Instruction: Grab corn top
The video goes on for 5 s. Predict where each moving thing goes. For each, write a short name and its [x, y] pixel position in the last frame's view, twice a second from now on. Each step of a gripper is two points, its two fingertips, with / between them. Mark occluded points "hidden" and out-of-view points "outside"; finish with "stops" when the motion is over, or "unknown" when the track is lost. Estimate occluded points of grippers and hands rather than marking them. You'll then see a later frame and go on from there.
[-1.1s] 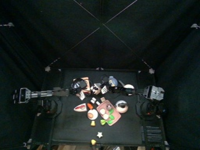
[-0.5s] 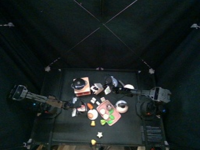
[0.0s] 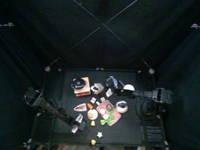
yellow corn top: [93, 142] [93, 142] [93, 142] [93, 142] [93, 142] [94, 142] [94, 142] [94, 142] [95, 141] [95, 138] [96, 137]
robot's left gripper: [88, 127]/[84, 134] [92, 134]/[88, 141] [93, 138]/[88, 144] [94, 140]/[88, 147] [94, 141]/[88, 147] [95, 141]/[89, 147] [96, 141]/[90, 146] [96, 140]/[90, 146] [96, 139]/[92, 144] [95, 136]/[91, 142] [97, 133]/[93, 140]

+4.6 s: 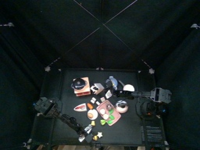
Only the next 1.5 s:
robot's left gripper: [95, 136]/[91, 142] [98, 132]/[94, 139] [98, 131]/[96, 139] [99, 130]/[97, 138]

